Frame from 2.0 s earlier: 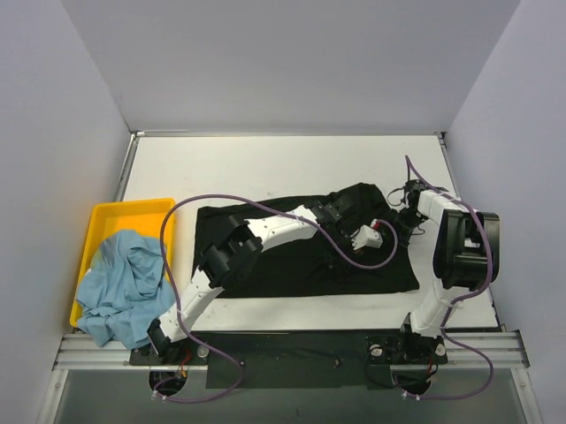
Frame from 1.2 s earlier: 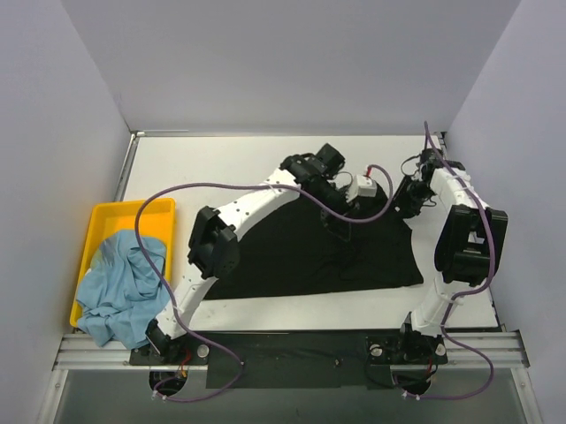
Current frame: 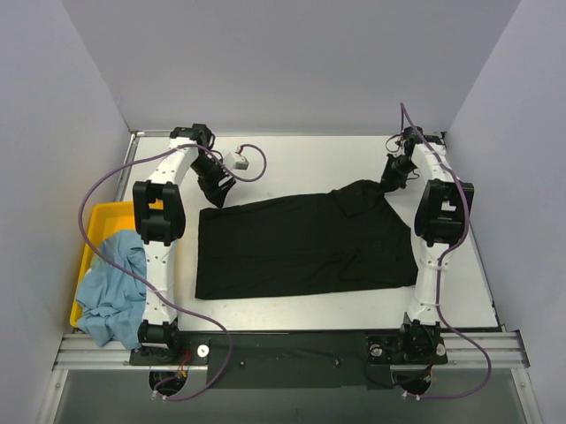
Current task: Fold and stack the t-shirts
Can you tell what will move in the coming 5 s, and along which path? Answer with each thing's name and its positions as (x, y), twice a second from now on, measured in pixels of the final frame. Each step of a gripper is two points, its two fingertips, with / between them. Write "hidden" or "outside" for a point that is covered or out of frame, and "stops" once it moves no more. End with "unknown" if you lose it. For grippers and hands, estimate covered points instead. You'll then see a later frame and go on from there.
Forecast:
black t-shirt: (308, 246) (308, 246) (308, 246) (308, 246) (308, 246) (308, 246) (308, 246) (304, 244) (303, 256) stops
robot's left gripper: (217, 196)/(223, 207) (214, 211)/(214, 212) (214, 210)/(215, 213) (212, 206)/(215, 212) (218, 202)/(221, 210) (210, 216)/(213, 224) (209, 213)/(209, 213) (206, 200)/(206, 200) (203, 219)/(203, 219) (204, 247)/(204, 247) (255, 192)/(258, 205)
robot's right gripper: (377, 192)/(379, 193) (378, 189)/(381, 191) (377, 193)/(380, 195) (379, 196)/(380, 197) (380, 193)/(382, 194) (380, 195)/(381, 195) (380, 196)/(382, 197) (386, 192)/(388, 193) (396, 229)/(398, 230) (395, 249)/(396, 250) (392, 243)/(394, 244)

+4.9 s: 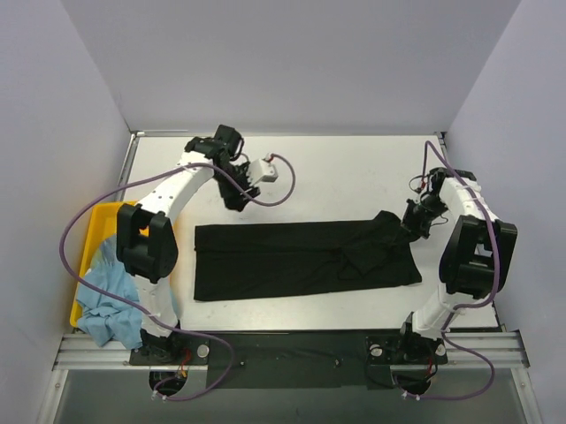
robot's left gripper: (239, 198)/(243, 212) (355, 245)/(351, 259) (367, 255)/(363, 269) (368, 257)/(364, 269) (362, 253)/(362, 253) (348, 250)/(348, 250) (344, 244)/(344, 244) (339, 226)/(342, 228) (335, 210)/(340, 218) (341, 221)/(346, 230) (342, 236)/(342, 236)
robot's right gripper: (393, 243)/(394, 245) (390, 242)/(392, 243) (390, 240)/(391, 242) (389, 239)/(391, 240) (394, 238)/(396, 239) (391, 265)/(392, 266) (385, 262)/(387, 264) (385, 230)/(390, 236) (378, 240)/(392, 246) (376, 254)/(380, 256) (389, 255)/(391, 256)

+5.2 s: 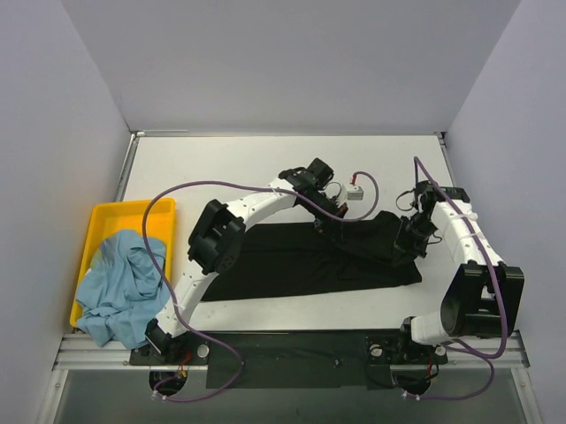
robot's left gripper: (342, 243)/(342, 243) (337, 257)/(337, 257) (339, 226)/(339, 226) (339, 229)/(339, 229) (324, 217)/(331, 220) (332, 226)/(338, 229) (342, 233)/(344, 234) (343, 234)/(343, 234) (340, 243)/(340, 243) (338, 236)/(341, 240) (345, 225)/(351, 230)
robot's right gripper: (392, 264)/(394, 265) (385, 277)/(387, 278) (385, 240)/(387, 241) (388, 232)/(390, 234) (393, 226)/(402, 232) (381, 247)/(389, 254) (383, 255)/(385, 256) (386, 256)/(388, 258) (385, 271)/(387, 273) (396, 251)/(402, 255) (385, 245)/(393, 249)

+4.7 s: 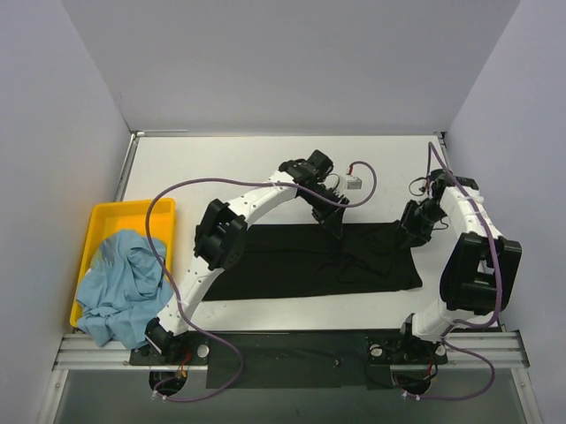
robot's left gripper: (338, 232)/(342, 237) (346, 230)/(352, 235) (351, 240)/(351, 240) (352, 237)/(352, 237) (347, 235)/(352, 240) (323, 216)/(329, 224) (255, 228)/(259, 231) (247, 232)/(251, 234) (247, 219)/(253, 223) (238, 218)/(245, 222) (237, 217)/(244, 222)
robot's right gripper: (392, 242)/(400, 247) (389, 247)/(392, 249) (398, 247)/(400, 248) (404, 244)/(406, 245) (400, 239)/(407, 244) (396, 216)/(405, 221) (396, 225)/(398, 226) (407, 222)/(410, 224) (412, 205)/(415, 207) (369, 260)/(371, 261) (373, 242)/(375, 243)

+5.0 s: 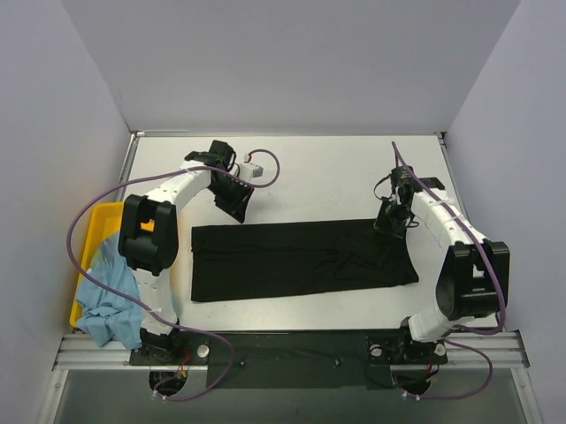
black t-shirt: (300, 258) (299, 259) (299, 259) (299, 260) (299, 260) (299, 260) (298, 259) (298, 259) (298, 257) (299, 249) (300, 233)
robot's left gripper: (237, 217)/(244, 222) (235, 216)/(242, 221) (233, 217)/(240, 221) (231, 216)/(238, 221) (259, 209)/(264, 214) (348, 252)/(348, 252) (345, 259)/(345, 259) (344, 262)/(345, 263) (296, 214)/(298, 216) (234, 208)/(237, 209) (217, 225)/(223, 228)
robot's right gripper: (373, 241)/(375, 242) (385, 263)/(387, 265) (379, 224)/(381, 224) (347, 250)/(349, 250) (365, 232)/(367, 232) (382, 263)/(384, 265) (385, 268)/(387, 270) (391, 262)/(393, 263) (396, 239)/(397, 240) (384, 215)/(385, 216) (362, 162)/(363, 164)

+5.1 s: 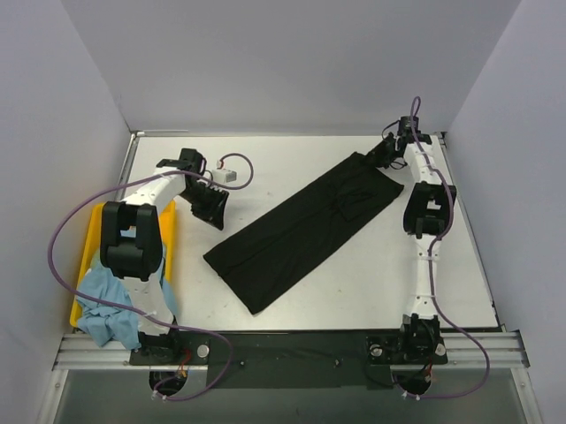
black t-shirt: (301, 231) (301, 231) (301, 232) (310, 226) (323, 218) (325, 216) (326, 217) (331, 220) (338, 225) (342, 225) (345, 216)
robot's left gripper: (217, 226)/(223, 228) (217, 245)/(222, 248) (224, 256)/(226, 257) (223, 251)/(233, 259) (241, 249)/(245, 263) (244, 273)/(244, 290) (249, 275)/(249, 292) (266, 281)/(260, 304) (279, 287)/(269, 303) (289, 295)/(289, 295) (319, 242)/(319, 242)
robot's right gripper: (363, 159)/(366, 162) (405, 157)/(413, 166) (396, 188)/(397, 190) (391, 148)/(392, 152) (408, 147)/(417, 172) (340, 246)/(363, 259) (323, 288)/(326, 289) (350, 300)/(354, 303) (349, 305)/(360, 313) (351, 307)/(353, 308) (367, 258)/(369, 259)

